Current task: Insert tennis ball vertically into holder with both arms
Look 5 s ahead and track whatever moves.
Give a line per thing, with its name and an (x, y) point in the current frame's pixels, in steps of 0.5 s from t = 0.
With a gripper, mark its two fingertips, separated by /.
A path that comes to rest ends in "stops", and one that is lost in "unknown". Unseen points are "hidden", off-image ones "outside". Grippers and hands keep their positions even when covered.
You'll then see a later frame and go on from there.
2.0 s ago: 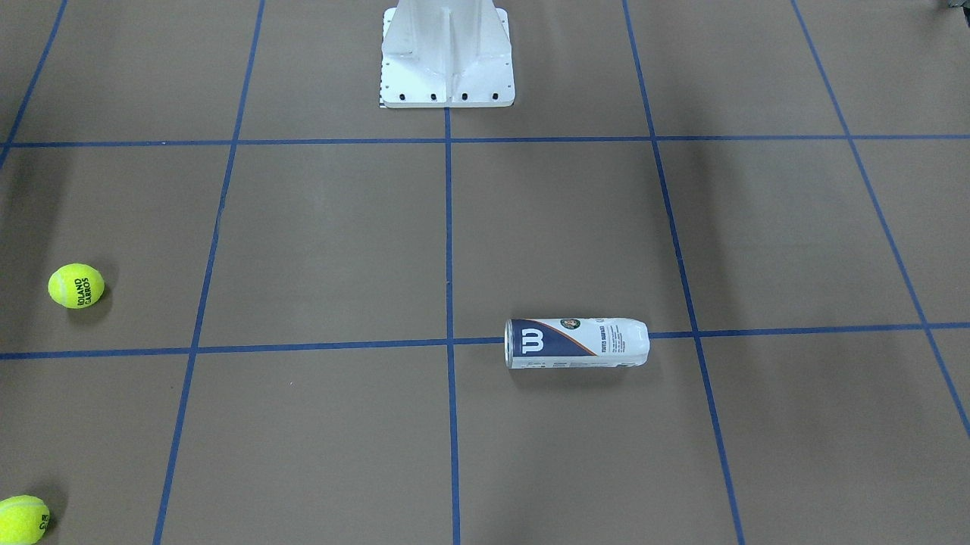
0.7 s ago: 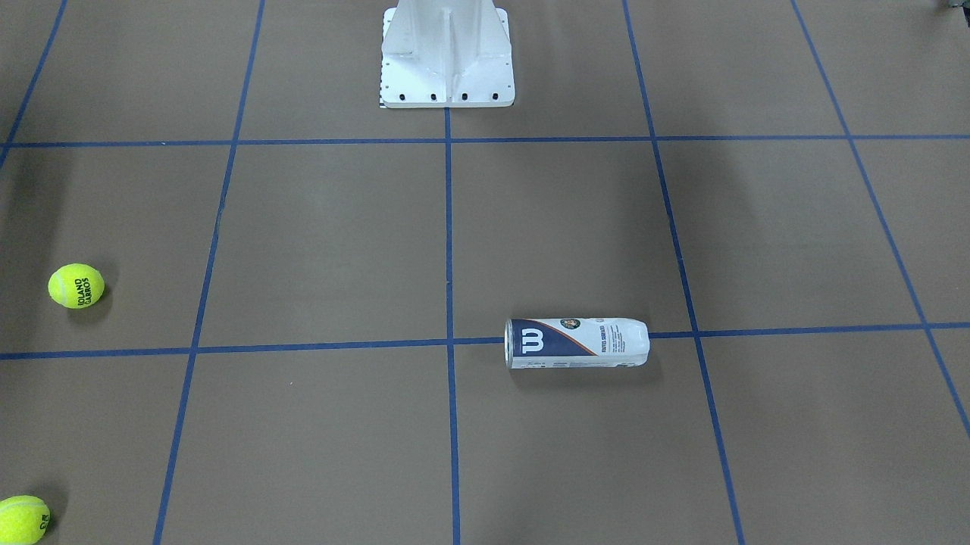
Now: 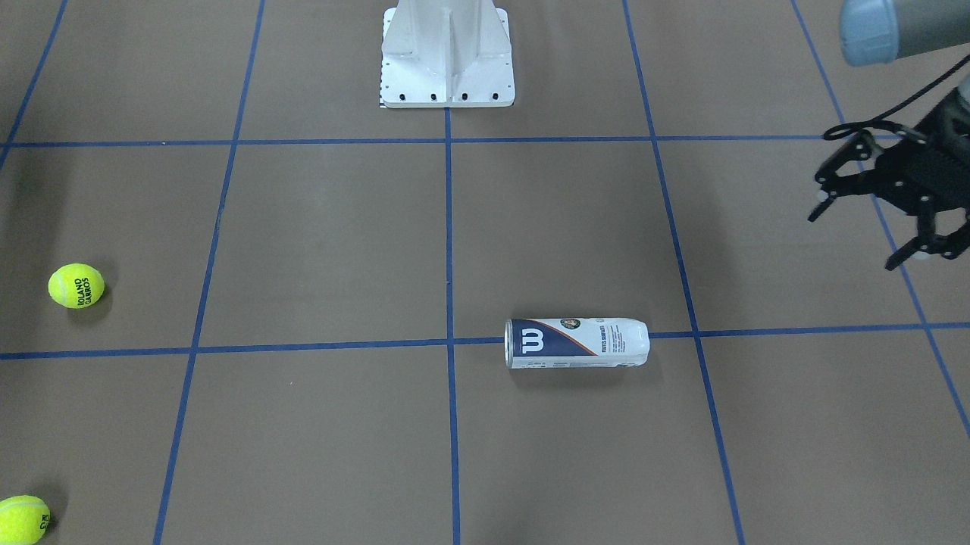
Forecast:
robot's left gripper: (891, 263)/(819, 220) (732, 270)/(671, 222) (666, 270)/(614, 219) (598, 286)/(555, 232) (534, 321)/(506, 263) (521, 356)/(505, 299) (507, 351)/(499, 299) (504, 348)/(497, 299) (504, 356)/(498, 308) (507, 367)/(501, 320) (510, 368)/(504, 320)

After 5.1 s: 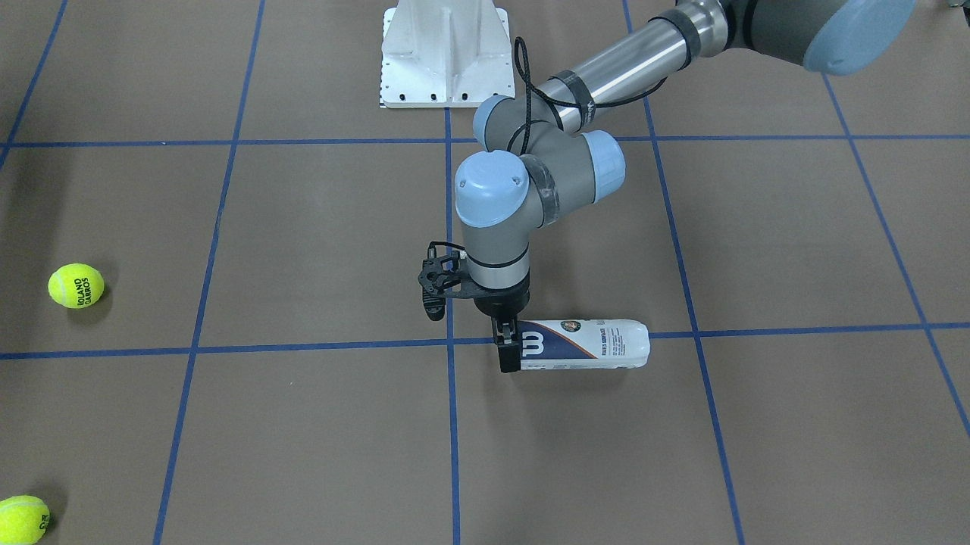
white Wilson tennis ball can: (577, 344) (577, 344) (577, 344) (577, 344) (544, 319) (507, 291) (483, 272) stops
robot's left gripper: (510, 368)/(504, 320) (510, 366)/(504, 319) (510, 365)/(504, 318) (511, 365)/(506, 321) (495, 359)/(488, 319) (470, 305)/(443, 267) (485, 257)/(443, 214) (529, 258)/(488, 215) (515, 259)/(478, 218) (509, 267)/(474, 228) (498, 263)/(463, 222)

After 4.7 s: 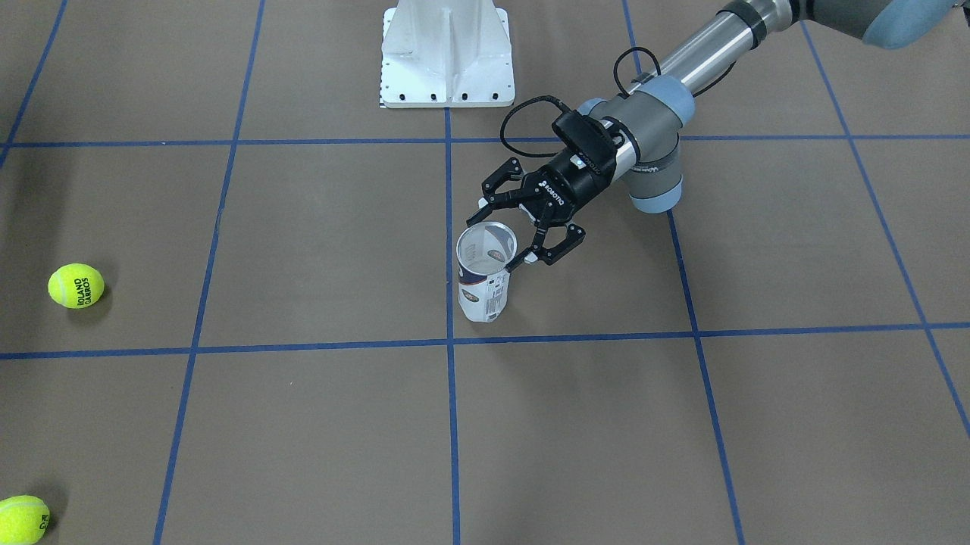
robot's left gripper: (505, 266)/(470, 226) (504, 264)/(463, 217) (505, 263)/(462, 213) (495, 232)/(450, 176) (571, 221)/(513, 167) (678, 243)/(615, 196) (692, 248)/(632, 203) (698, 251)/(643, 208) stops
robot's right gripper: outside outside outside outside outside outside (51, 244)/outside (78, 252)/(13, 262) (97, 268)/(33, 279) (102, 278)/(40, 289) (101, 291)/(56, 302)

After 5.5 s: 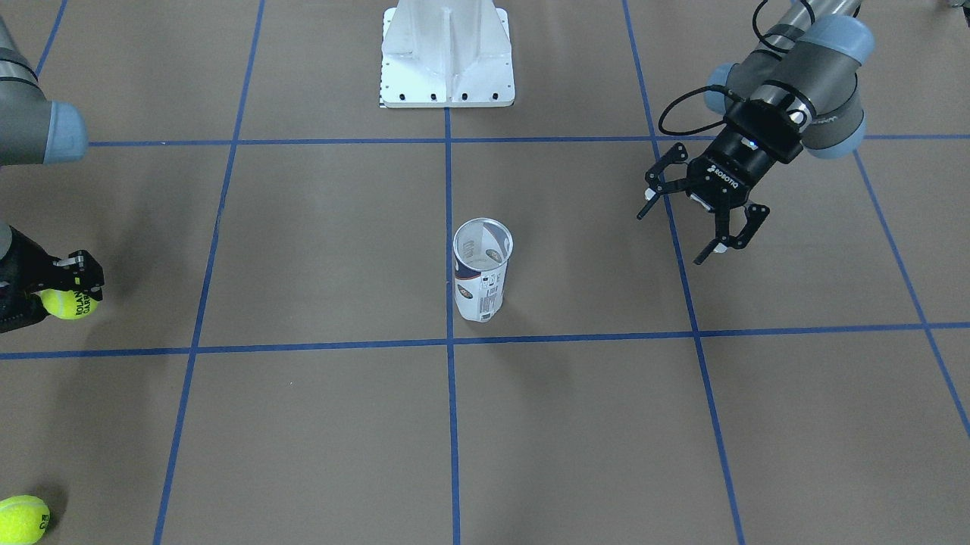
yellow tennis ball: (70, 295) (82, 306) (129, 286) (183, 261) (220, 245) (224, 248) (227, 251) (228, 250) (240, 246) (271, 234) (302, 223)
robot's left gripper: (684, 271)/(634, 231) (594, 253)/(553, 215) (533, 256)/(491, 220) (523, 271)/(480, 236) (510, 277)/(467, 243) (512, 286)/(467, 252) (510, 291)/(465, 257) (499, 296)/(455, 262) (503, 303)/(458, 270) (493, 306)/(449, 272) (489, 308)/(445, 274)
robot's right gripper: (94, 303)/(46, 318) (121, 308)/(71, 322) (173, 283)/(125, 295) (228, 258)/(181, 268) (247, 251)/(200, 262) (252, 258)/(204, 268) (253, 258)/(205, 269) (253, 258)/(206, 268) (259, 256)/(211, 267) (280, 247)/(232, 261) (343, 224)/(295, 239)

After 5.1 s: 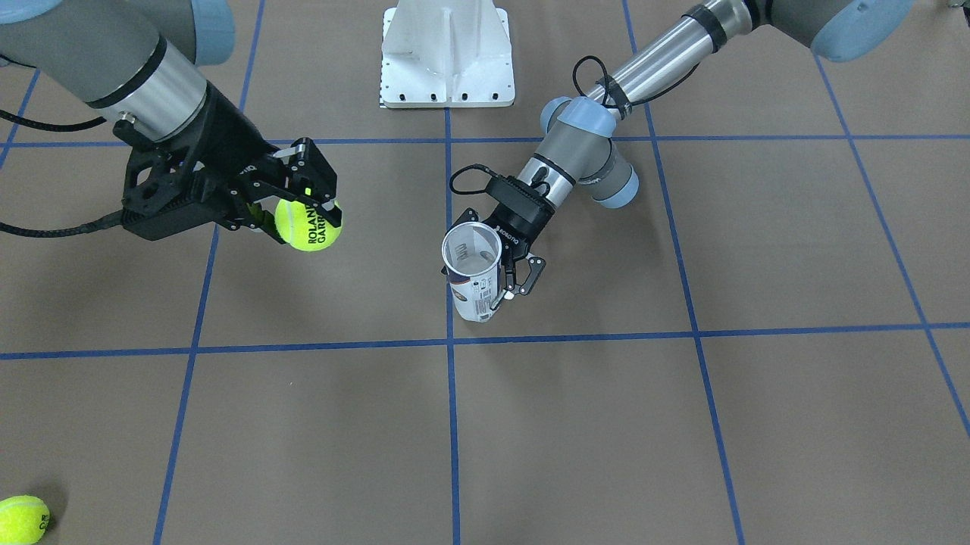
yellow tennis ball: (308, 221) (377, 210) (446, 200) (456, 217) (466, 234) (469, 258) (471, 284) (471, 297) stops
robot's right gripper: (359, 219)/(310, 233) (433, 192)/(384, 208) (477, 209)/(428, 223) (491, 240)/(442, 251) (496, 244)/(448, 255) (506, 239)/(438, 255) (507, 236)/(438, 253) (453, 276)/(381, 291) (246, 385)/(165, 395) (95, 486)/(9, 502) (13, 517)/outside

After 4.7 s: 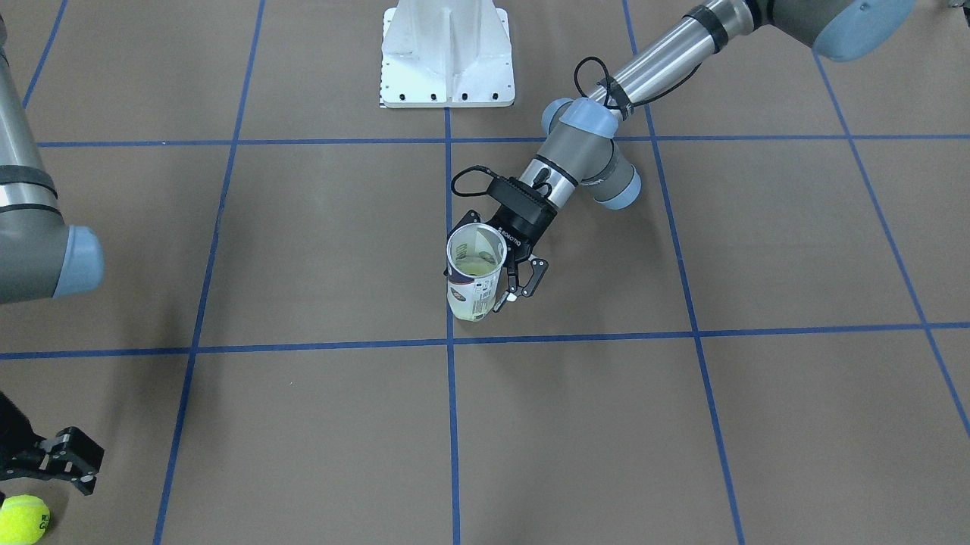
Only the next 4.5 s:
yellow tennis ball: (21, 521) (21, 521) (21, 521) (20, 521) (20, 521) (18, 523) (14, 529) (10, 538) (72, 509) (248, 414)
robot's right gripper: (63, 502)/outside (4, 522)/outside (19, 535)/outside (53, 518)/outside (46, 509)/outside (43, 515)/outside (33, 521)/outside (28, 541)/outside (81, 529)/(21, 541) (255, 432)/(205, 440)

